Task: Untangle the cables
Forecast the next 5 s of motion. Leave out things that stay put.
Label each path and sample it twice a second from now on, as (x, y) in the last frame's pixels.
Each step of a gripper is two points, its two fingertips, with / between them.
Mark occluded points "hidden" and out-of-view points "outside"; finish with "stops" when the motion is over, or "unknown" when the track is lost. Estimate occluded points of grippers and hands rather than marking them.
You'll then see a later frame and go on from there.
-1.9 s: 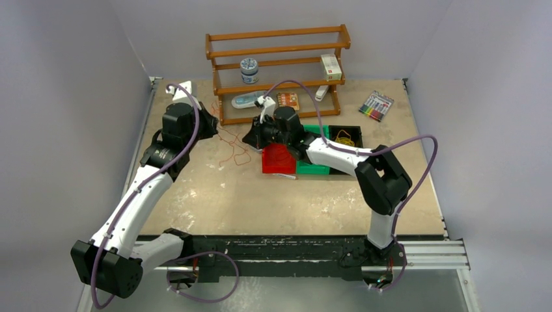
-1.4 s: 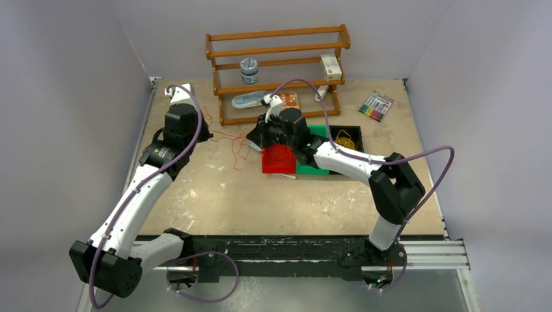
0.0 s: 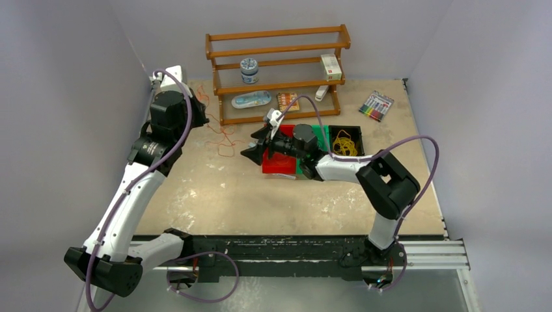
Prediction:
thin orange cable: (207, 111) (208, 108) (205, 105) (204, 104) (188, 99) (190, 97) (204, 101) (247, 122) (279, 144) (282, 150) (281, 152)
thin orange cable: (223, 142) (226, 138) (226, 142) (239, 159) (256, 186) (261, 189) (273, 187) stops
robot's left gripper: (203, 105)/(204, 105) (206, 104)/(207, 104) (204, 101)/(205, 100) (192, 90)/(193, 90) (176, 76)/(177, 76) (176, 72)/(177, 72) (202, 84)/(203, 84) (234, 104)/(235, 104) (270, 123)/(271, 123) (277, 134)/(277, 134) (273, 136)/(274, 136)
robot's right gripper: (240, 152)/(249, 136) (227, 146)/(235, 129) (230, 141)/(230, 140) (245, 162)/(245, 162) (259, 181)/(259, 181) (266, 188)/(267, 187) (269, 164)/(278, 154) (304, 129)/(316, 126) (311, 129)/(323, 126) stops

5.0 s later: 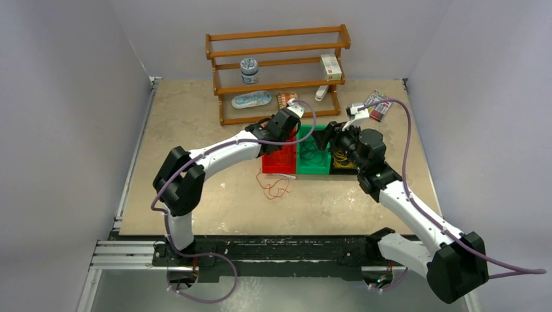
robot's left gripper: (273, 136)/(274, 136) (277, 139)/(278, 139) (280, 146)/(280, 147) (278, 148)/(283, 151) (276, 141)/(287, 147) (273, 131)/(290, 140) (263, 130)/(282, 137) (247, 135)/(267, 138) (227, 142)/(248, 141) (242, 176)/(259, 176) (255, 186)/(269, 189)
robot's right gripper: (312, 131)/(325, 128) (312, 133)/(325, 130) (312, 134)/(326, 131) (313, 133)/(326, 131) (313, 133)/(326, 130) (313, 133)/(326, 130) (313, 134)/(327, 131) (316, 131)/(332, 129) (318, 133)/(336, 133) (310, 137)/(328, 135) (307, 141)/(323, 139)

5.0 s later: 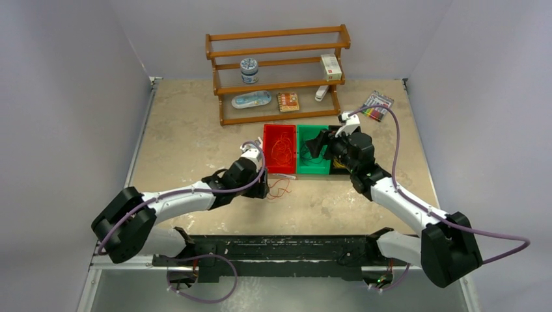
thin orange cable: (273, 187) (273, 187) (273, 184) (267, 172) (269, 151) (274, 141) (277, 143) (279, 144) (280, 146) stops
robot's left gripper: (255, 187)/(268, 189) (262, 188)/(268, 190) (265, 183)/(265, 184) (258, 163)/(258, 164) (252, 142)/(253, 142) (262, 129)/(263, 130) (272, 131)/(273, 132) (270, 130)/(271, 130) (266, 135)/(267, 135) (265, 135)/(266, 135) (275, 141)/(275, 141)

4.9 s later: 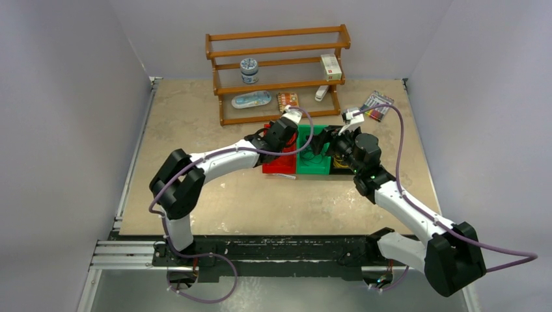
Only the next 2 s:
robot's left gripper: (273, 139)/(274, 140) (278, 148)/(279, 148) (273, 151)/(274, 151) (271, 138)/(276, 140) (261, 133)/(273, 136)

